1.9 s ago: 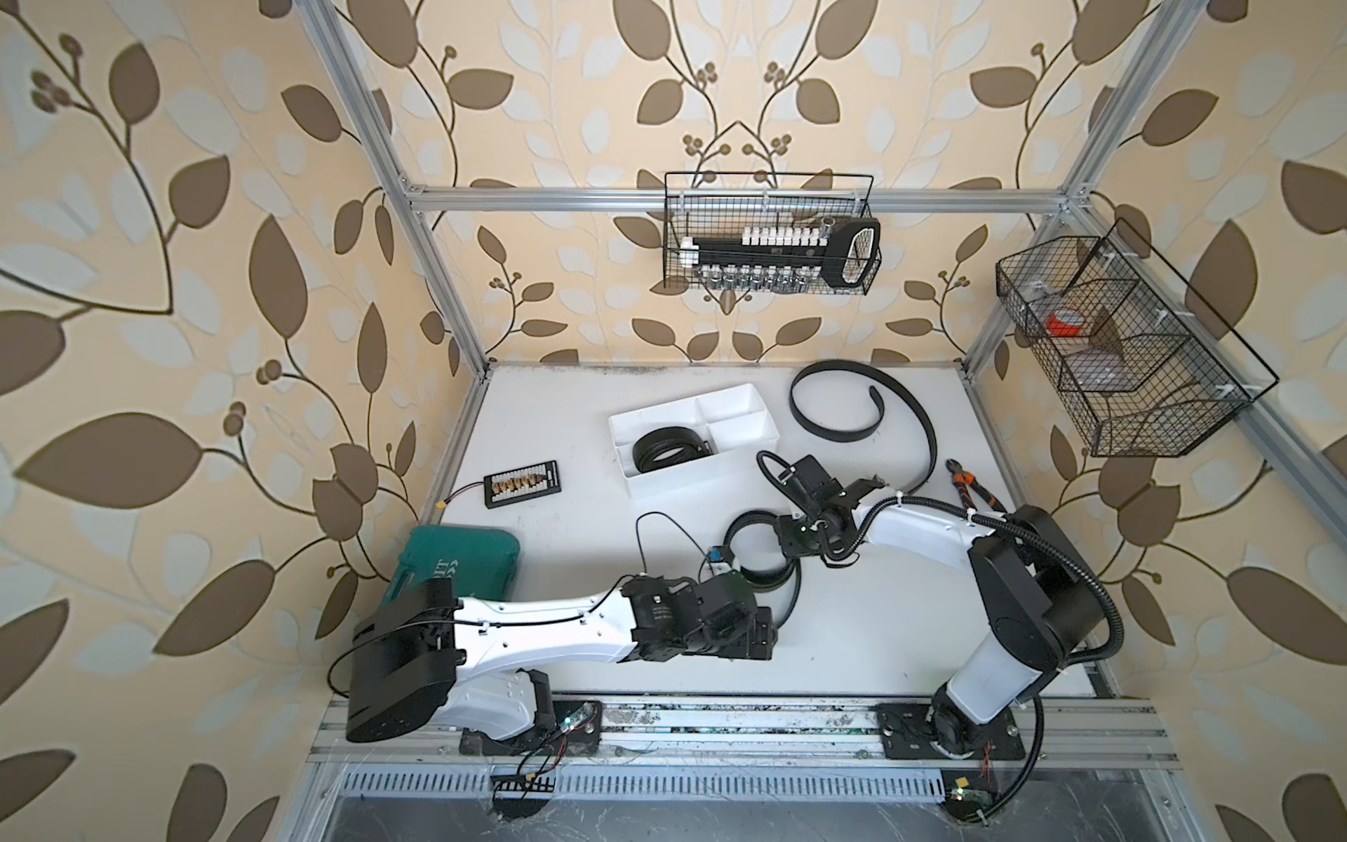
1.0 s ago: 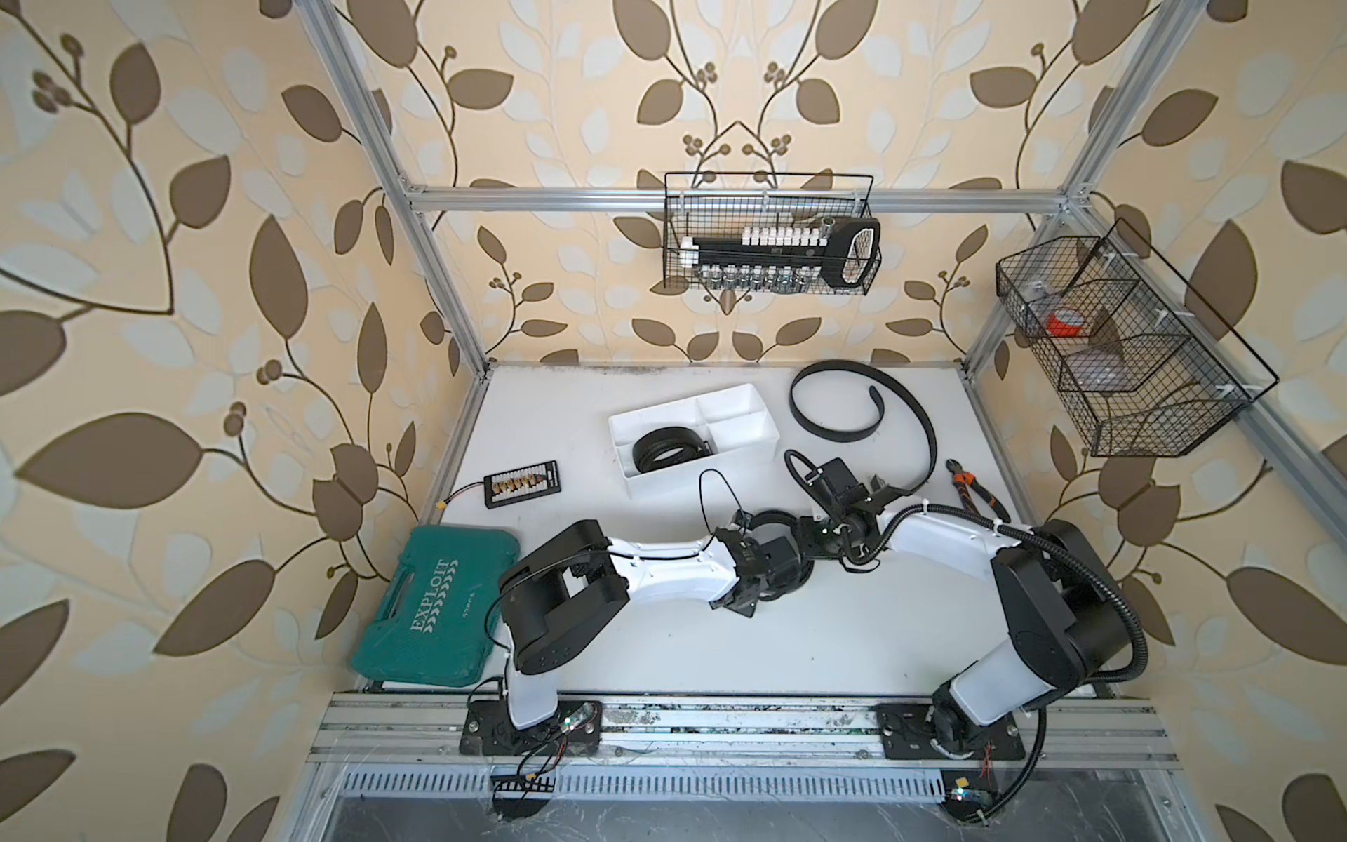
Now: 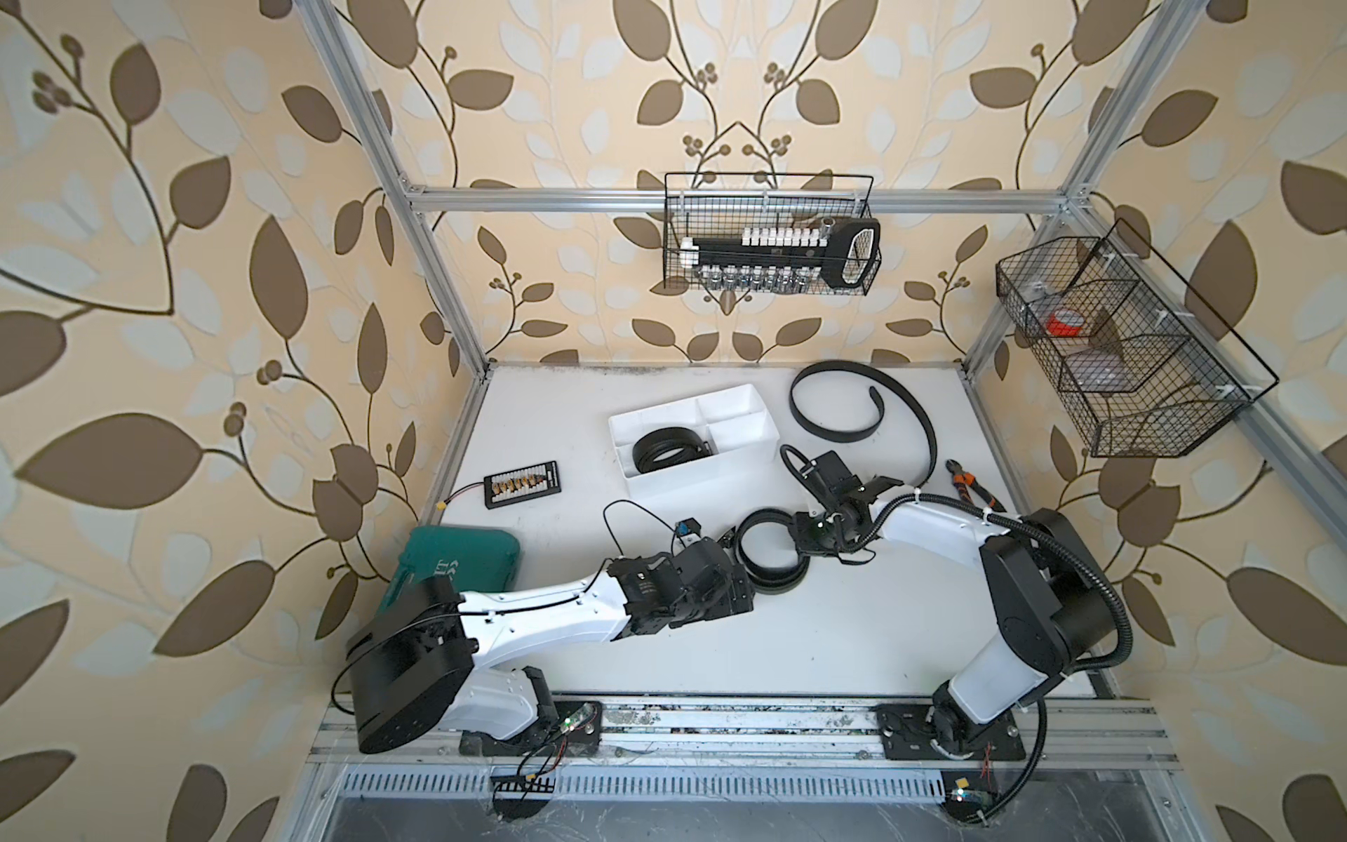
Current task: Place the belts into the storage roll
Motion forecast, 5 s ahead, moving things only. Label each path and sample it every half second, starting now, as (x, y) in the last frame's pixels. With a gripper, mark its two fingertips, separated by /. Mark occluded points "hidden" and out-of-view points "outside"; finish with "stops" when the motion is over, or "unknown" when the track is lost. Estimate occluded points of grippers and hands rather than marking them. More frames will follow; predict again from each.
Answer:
coiled black belt: (768, 549) (768, 549) (766, 551) (766, 552) (766, 554) (758, 565) (742, 574) (733, 575) (732, 575) (734, 575) (751, 560)
robot's left gripper: (700, 600)/(751, 587) (717, 576)/(764, 557) (724, 572)/(769, 553) (728, 558)/(765, 546) (734, 564)/(754, 562) (728, 577)/(735, 577) (705, 579)/(712, 580) (692, 577)/(699, 577) stops
robot's right gripper: (797, 548)/(803, 548) (796, 548)/(802, 549) (792, 549)/(798, 549) (791, 550)/(796, 550) (786, 554)/(791, 553) (775, 565)/(793, 563) (765, 540)/(806, 523) (718, 621)/(744, 561) (716, 623)/(725, 572) (719, 607)/(722, 567) (725, 594)/(725, 576)

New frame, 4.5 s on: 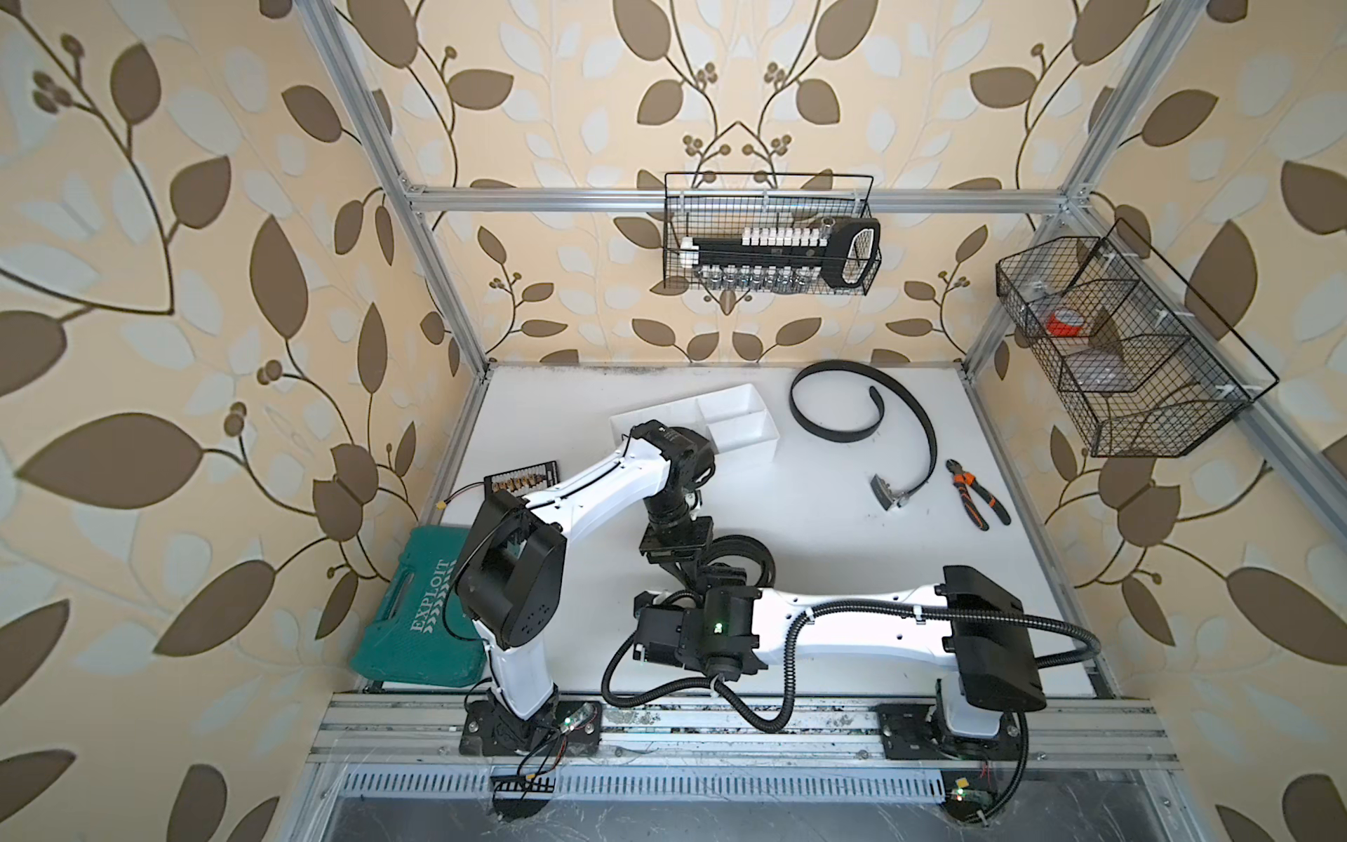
coiled black belt: (735, 575) (752, 559) (769, 543) (779, 515) (758, 436) (752, 421) (747, 419) (743, 424) (740, 433) (740, 434) (744, 423)
robot's left gripper: (689, 582)/(697, 582) (692, 581)/(703, 580) (658, 518)/(703, 492) (617, 528)/(656, 497) (608, 522)/(650, 495) (604, 522)/(647, 498) (594, 520)/(635, 494) stops
robot's right gripper: (719, 606)/(721, 566) (725, 594)/(725, 575) (724, 586)/(727, 566) (740, 492)/(751, 474) (726, 433)/(735, 417) (725, 417)/(732, 403) (740, 420)/(744, 407) (733, 424)/(737, 411) (726, 429)/(729, 416) (728, 453)/(731, 441) (739, 450)/(742, 438)

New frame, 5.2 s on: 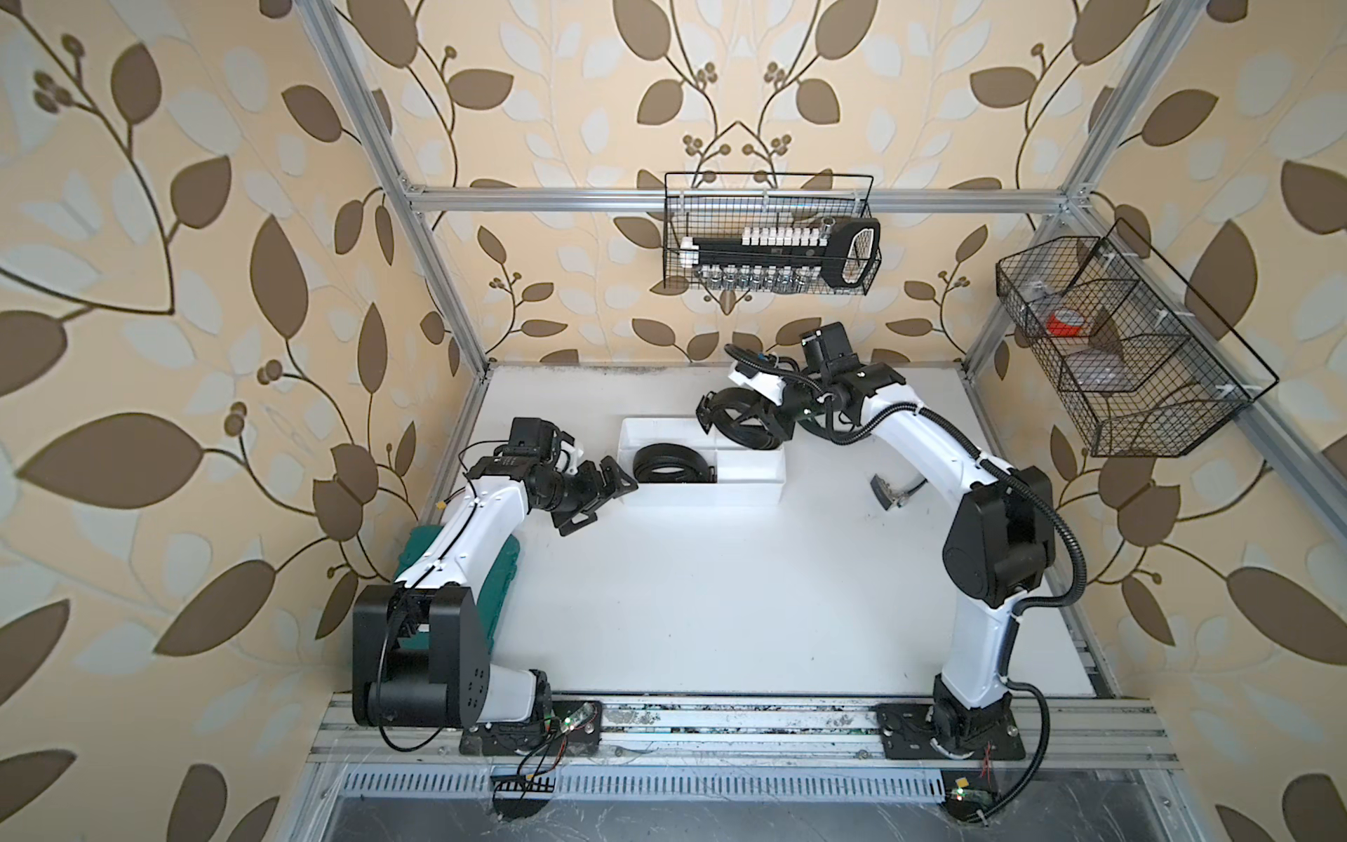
coiled black belt: (745, 419) (713, 422) (682, 425) (676, 434) (669, 434) stops
black belt with silver buckle: (867, 421) (867, 421) (867, 421) (867, 421) (867, 421) (867, 421) (867, 421) (867, 423) (869, 452) (839, 535) (781, 572)
robot's right gripper: (733, 423)/(736, 410) (696, 412)/(698, 399) (676, 431)/(676, 418) (672, 440)/(671, 427) (664, 419)/(668, 376) (753, 391)/(791, 352) (807, 396)/(848, 382) (794, 418)/(817, 413) (811, 467)/(813, 466) (775, 613)/(777, 612) (650, 645)/(674, 607)

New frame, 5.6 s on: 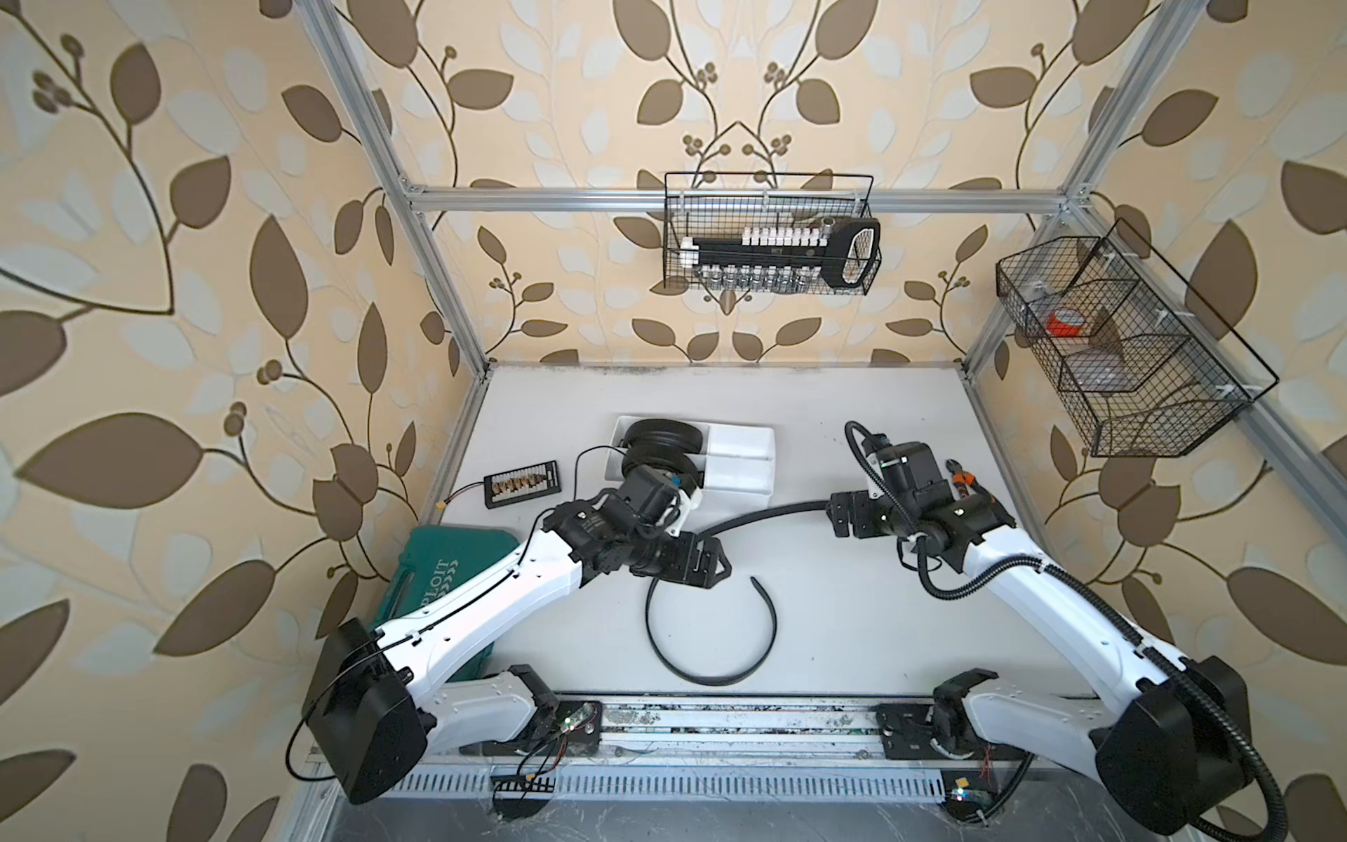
black belt with silver buckle: (768, 577) (768, 577) (766, 583) (755, 601) (752, 600) (753, 597) (759, 592) (760, 592) stops
robot's left gripper: (679, 563)/(727, 570) (720, 619)/(769, 650) (728, 616)/(776, 646) (725, 595)/(774, 626) (736, 598)/(782, 628) (754, 640)/(758, 644) (773, 587)/(775, 586) (747, 547)/(795, 548) (753, 538)/(762, 567) (772, 553)/(767, 584) (776, 562)/(773, 575)
robot's right gripper: (827, 511)/(879, 505) (847, 488)/(896, 493) (841, 502)/(885, 516) (830, 504)/(866, 526) (838, 501)/(877, 522) (846, 508)/(887, 527) (852, 514)/(894, 533) (849, 516)/(890, 535) stops

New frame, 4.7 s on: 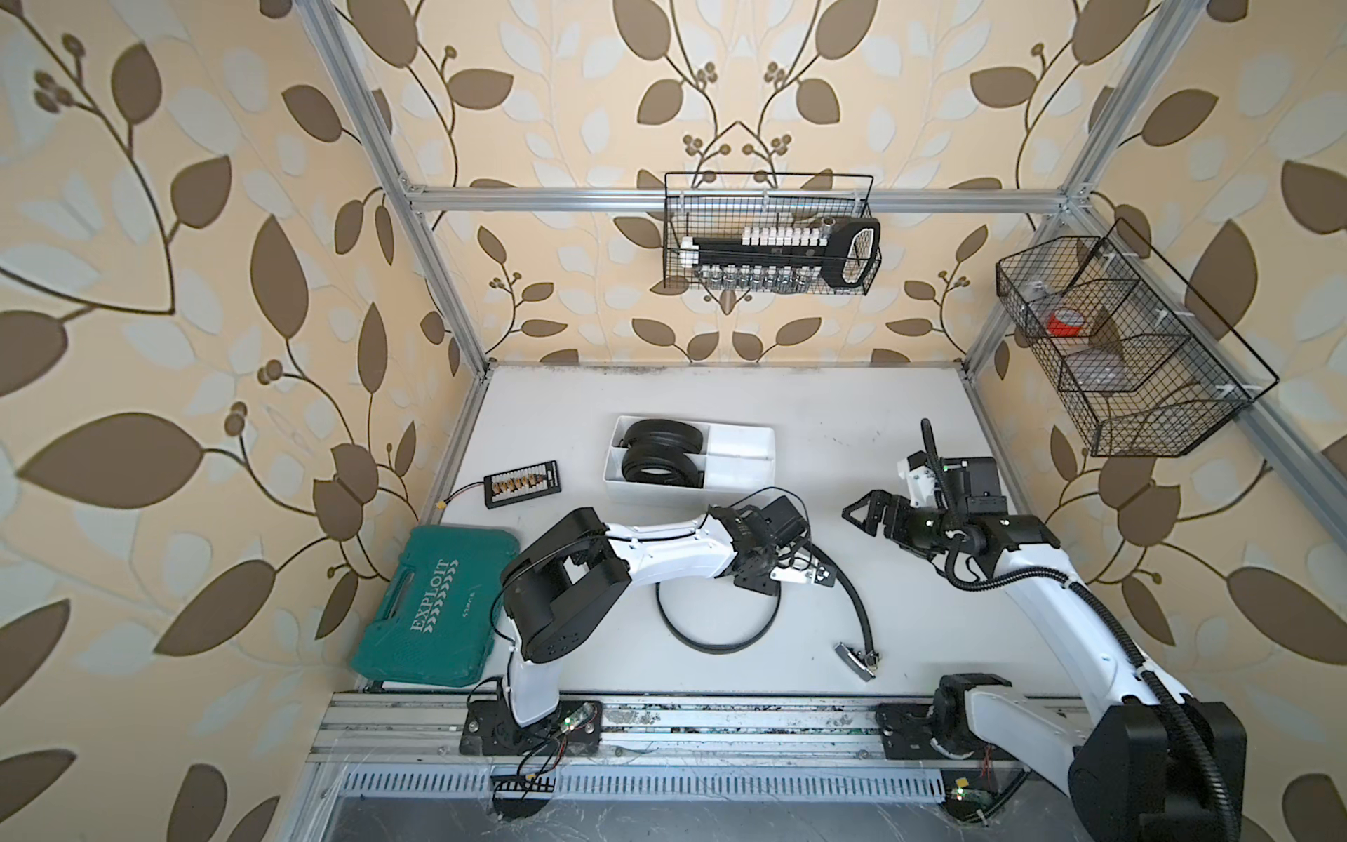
robot's left gripper: (776, 550)/(770, 581) (769, 565)/(768, 566) (727, 570)/(729, 571) (679, 573)/(682, 574) (665, 574)/(668, 573) (676, 580)/(678, 579) (712, 567)/(714, 566) (726, 565)/(728, 564) stops
robot's right gripper: (844, 513)/(882, 531) (847, 512)/(885, 529) (839, 519)/(878, 536) (798, 564)/(834, 564) (800, 556)/(810, 555) (796, 584)/(797, 584) (836, 570)/(837, 570) (809, 570)/(847, 577) (780, 563)/(804, 551) (761, 595)/(776, 582) (764, 589)/(765, 588)

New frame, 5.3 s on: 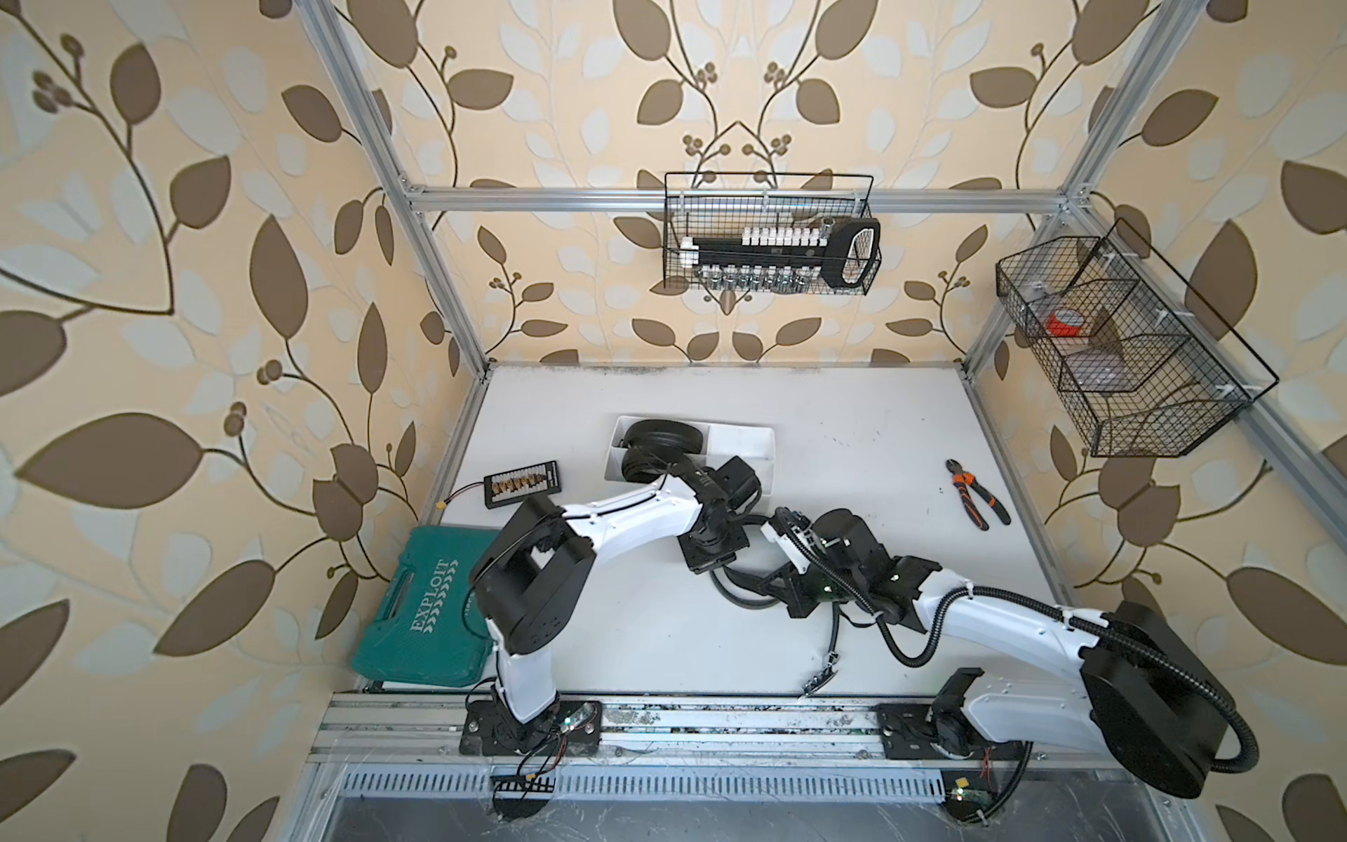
black belt with silver buckle: (777, 585) (775, 587) (777, 581) (782, 572) (785, 567) (762, 564) (745, 564) (741, 594) (760, 634) (767, 623) (765, 613)
robot's left gripper: (722, 563)/(725, 561) (659, 567)/(708, 543) (752, 638)/(805, 668) (815, 631)/(855, 658) (819, 649)/(830, 658) (750, 646)/(759, 651) (650, 619)/(660, 618) (655, 574)/(664, 573) (729, 552)/(738, 552) (820, 552)/(829, 556) (836, 546)/(844, 551)
robot's right gripper: (761, 586)/(762, 586) (760, 588)/(761, 587) (769, 565)/(769, 565) (776, 568)/(776, 568) (780, 563)/(781, 563) (781, 564)/(782, 563) (779, 570)/(779, 570) (761, 627)/(762, 627) (745, 675)/(746, 674) (724, 668)/(725, 667) (715, 643)/(716, 642)

